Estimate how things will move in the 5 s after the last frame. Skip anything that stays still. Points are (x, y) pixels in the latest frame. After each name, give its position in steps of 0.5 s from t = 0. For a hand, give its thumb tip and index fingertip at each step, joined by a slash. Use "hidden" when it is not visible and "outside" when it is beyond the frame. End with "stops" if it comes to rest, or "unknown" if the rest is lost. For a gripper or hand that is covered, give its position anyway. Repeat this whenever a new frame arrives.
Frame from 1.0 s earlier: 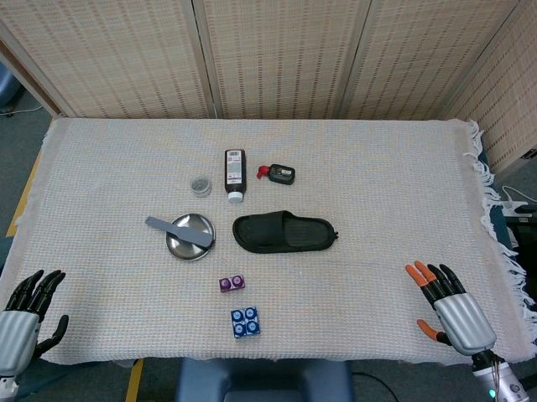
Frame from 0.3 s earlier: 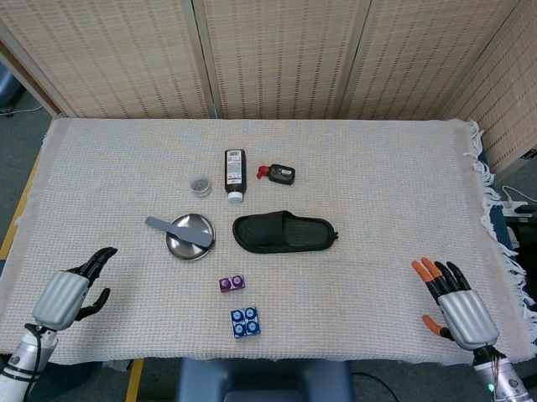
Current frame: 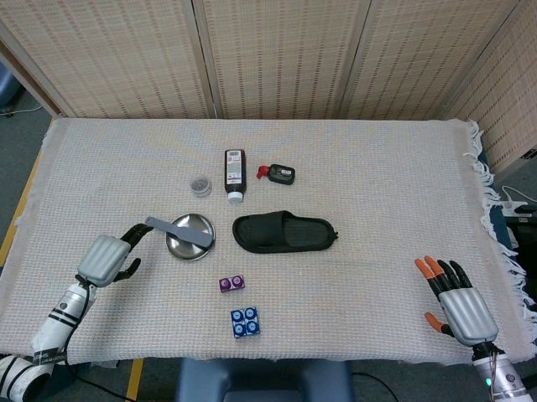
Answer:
grey shoe brush: (180, 232) (180, 232) (180, 232) (179, 232) (177, 231) (174, 228) (197, 225) (215, 226) (240, 227) stops
left robot hand: (138, 260)/(152, 227) (172, 251)/(187, 221) (190, 253)/(205, 228) (185, 252)/(199, 227) (184, 249)/(196, 225) (184, 245)/(194, 222) (209, 240)/(218, 218) (227, 240)/(234, 218) (253, 243)/(260, 221) stops
right robot hand: (426, 314)/(416, 260) (427, 312)/(417, 260) (430, 312)/(420, 259) (431, 312)/(421, 258) (427, 311)/(417, 258) (398, 289)/(383, 244) (339, 262)/(318, 232) (326, 260)/(305, 235) stops

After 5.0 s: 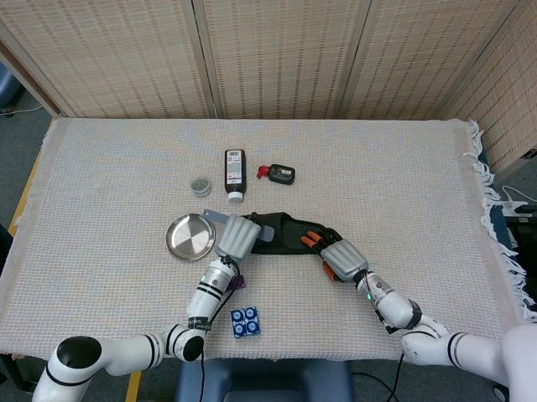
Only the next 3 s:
grey shoe brush: (240, 225) (239, 223) (231, 220) (200, 226) (167, 230) (168, 232) (171, 229)
left robot hand: (253, 242)/(261, 221) (255, 241)/(263, 222) (250, 237)/(257, 220) (219, 242)/(226, 224) (189, 245)/(193, 223) (188, 247)/(193, 220) (194, 250)/(204, 214)
right robot hand: (324, 263)/(302, 238) (325, 263)/(303, 238) (326, 263)/(304, 238) (332, 260)/(308, 234) (335, 255)/(311, 224) (340, 256)/(316, 223) (353, 258)/(331, 222)

